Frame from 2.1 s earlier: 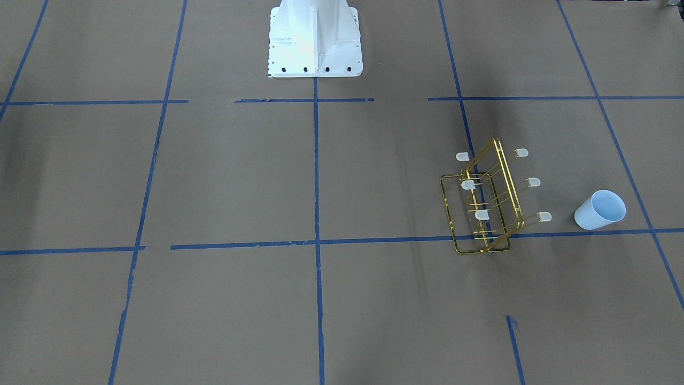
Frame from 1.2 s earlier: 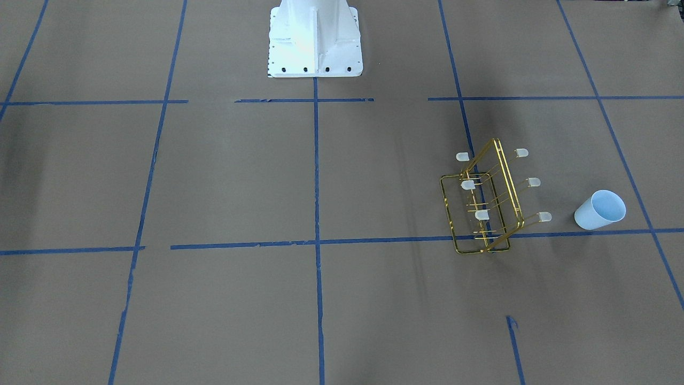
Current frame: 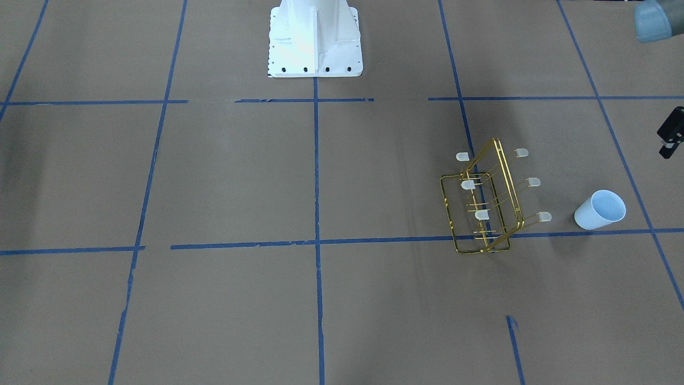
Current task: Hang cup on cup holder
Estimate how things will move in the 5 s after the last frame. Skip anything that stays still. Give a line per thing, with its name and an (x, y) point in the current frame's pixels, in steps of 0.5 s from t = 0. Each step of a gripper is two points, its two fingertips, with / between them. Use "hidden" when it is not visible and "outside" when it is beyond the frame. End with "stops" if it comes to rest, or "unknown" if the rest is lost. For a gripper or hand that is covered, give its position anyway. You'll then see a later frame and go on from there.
robot's left gripper: outside/(667, 155) (655, 159)/(616, 166) (608, 163)/(577, 173) (602, 170)/(576, 181) (618, 172)/(593, 184) (620, 178)/(593, 190) (610, 185)/(583, 198) (608, 192)/(581, 205) (604, 198)/(578, 211) (605, 198)/(578, 212) (610, 201)/(584, 216)

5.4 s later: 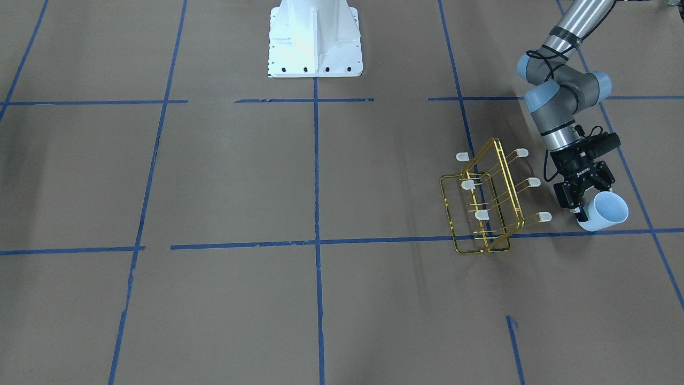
light blue cup: (603, 212) (605, 211) (611, 208) (622, 202) (632, 188) (640, 164) (643, 143) (620, 138) (607, 128) (596, 118) (586, 110)
robot's left gripper: (611, 206)/(585, 221) (614, 211)/(590, 228) (619, 214)/(595, 229) (627, 221)/(608, 233) (636, 198)/(617, 206) (645, 178)/(635, 174) (635, 164)/(649, 153) (603, 156)/(634, 147) (587, 138)/(626, 132) (576, 127)/(616, 123) (572, 118)/(610, 116)

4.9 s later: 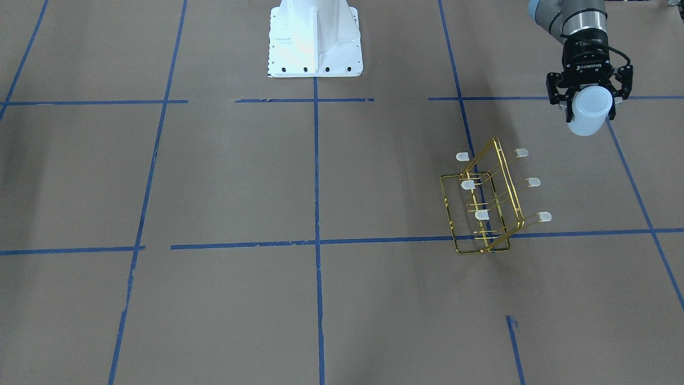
light blue cup: (589, 110) (579, 110) (564, 116) (549, 124) (543, 127) (537, 131) (533, 139) (532, 145) (530, 147) (525, 150) (519, 157)
robot's left gripper: (572, 121)/(611, 118) (571, 114)/(606, 114) (551, 127)/(582, 127) (536, 132)/(566, 133) (525, 136)/(556, 137) (527, 138)/(557, 139) (525, 146)/(556, 146) (520, 153)/(551, 153) (519, 156)/(550, 156) (515, 153)/(558, 155) (518, 148)/(563, 150)

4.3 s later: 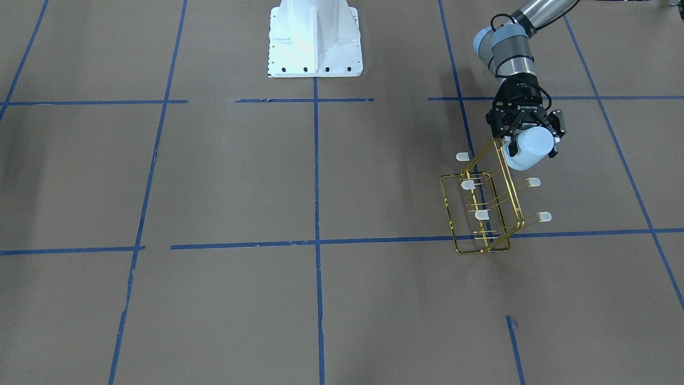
light blue cup: (528, 148) (522, 154) (515, 160) stops
robot's left gripper: (518, 155)/(551, 156) (517, 151)/(561, 153) (527, 139)/(576, 141) (532, 137)/(585, 132) (545, 138)/(587, 126) (570, 142)/(598, 129) (628, 154)/(640, 146) outside/(682, 160) outside outside outside

